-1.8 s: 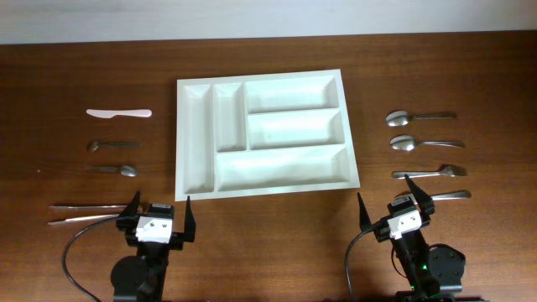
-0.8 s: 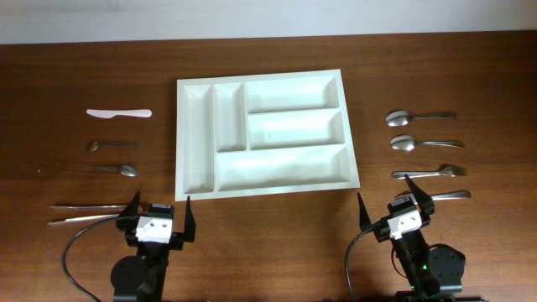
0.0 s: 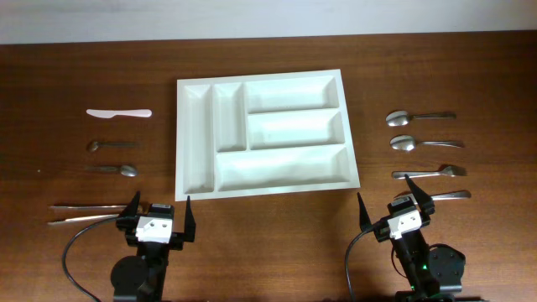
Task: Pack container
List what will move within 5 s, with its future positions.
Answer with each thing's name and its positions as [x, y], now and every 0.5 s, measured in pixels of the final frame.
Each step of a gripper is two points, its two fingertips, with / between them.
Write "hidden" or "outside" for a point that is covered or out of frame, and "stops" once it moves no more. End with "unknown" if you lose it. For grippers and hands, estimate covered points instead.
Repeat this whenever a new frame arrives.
robot's right gripper: [360, 194]/[403, 177] [360, 193]/[404, 177] [392, 182]/[441, 181] [427, 170]/[482, 175] [442, 170]/[480, 200] [444, 164]/[469, 199] [444, 185]/[459, 223] [441, 180]/[453, 217] [427, 183]/[438, 219] stops

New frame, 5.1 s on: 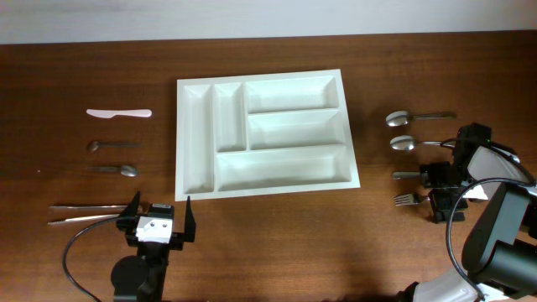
metal fork: [433, 197] [433, 197] [433, 197] [433, 197] [433, 197] [433, 197] [432, 197] [433, 199] [411, 178] [382, 150] [347, 128]
robot's right gripper: [424, 185]/[435, 221] [424, 182]/[436, 217] [424, 182]/[436, 217] [424, 181]/[437, 217] [426, 190]/[433, 208] [426, 194]/[431, 205] [427, 196]/[430, 204] [428, 202]/[428, 202] [451, 179]/[451, 179] [421, 132]/[421, 132] [342, 129]/[342, 129]

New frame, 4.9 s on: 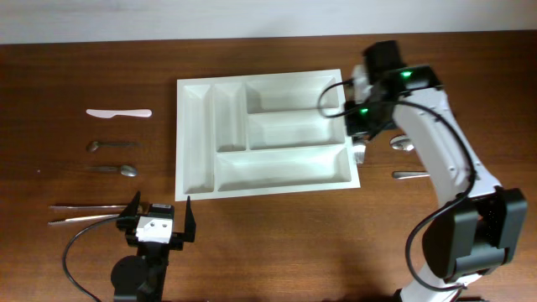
metal fork: [360, 128] [338, 125] [326, 120] [312, 128] [299, 135] stops
robot's right gripper: [353, 128]/[353, 128] [325, 118]/[326, 118] [321, 114]/[323, 116] [312, 115]/[314, 119] [318, 109]/[323, 119] [397, 120]/[410, 146] [442, 154]/[454, 190] [446, 172]/[459, 207] [434, 160]/[452, 192] [436, 154]/[453, 187] [433, 155]/[449, 188]

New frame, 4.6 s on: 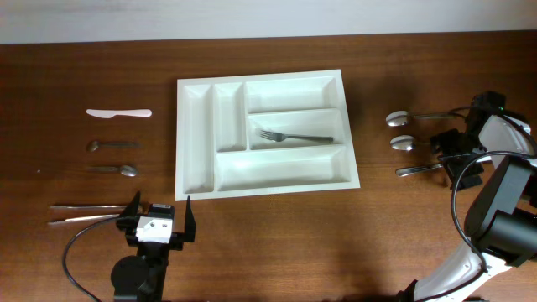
metal fork: [432, 167] [432, 167] [432, 167] [432, 167] [432, 167] [434, 171] [435, 178] [434, 181] [405, 152] [376, 122] [333, 122]
robot's right gripper: [435, 154]/[453, 187] [433, 155]/[449, 188] [430, 161]/[446, 195] [429, 162]/[446, 195] [430, 162]/[446, 196] [433, 168]/[443, 189] [436, 176]/[439, 181] [439, 182]/[439, 182] [439, 139]/[439, 139] [372, 121]/[372, 121] [321, 116]/[321, 116]

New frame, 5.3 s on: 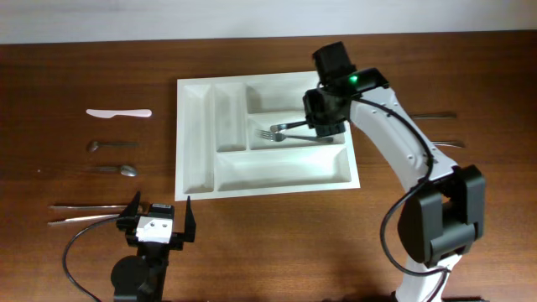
metal fork: [308, 122] [294, 140] stops
robot's right gripper: [309, 121]/[309, 122] [303, 121]/[304, 126] [351, 81]/[367, 116] [435, 90]/[443, 128] [429, 100]/[438, 136] [424, 117]/[434, 150] [433, 119]/[443, 152] [429, 126]/[439, 158] [428, 128]/[438, 159] [426, 132]/[437, 163] [426, 134]/[436, 165]

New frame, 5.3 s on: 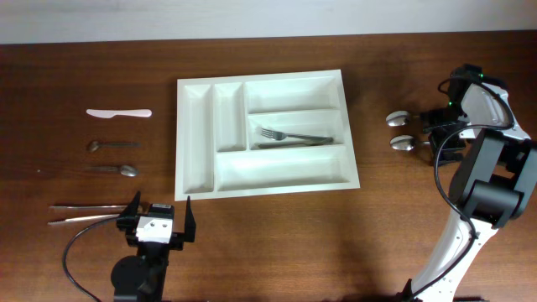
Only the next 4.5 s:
large metal spoon: [427, 143] [427, 143] [427, 143] [427, 143] [427, 143] [428, 142] [425, 129] [388, 102] [333, 97] [289, 93]
robot's right gripper: [426, 134]/[436, 165] [427, 139]/[435, 160] [427, 137]/[435, 159] [427, 133]/[435, 156] [428, 140]/[431, 148] [429, 145]/[430, 145] [439, 130]/[439, 130] [384, 98]/[384, 98] [323, 88]/[323, 89] [290, 85]/[292, 89]

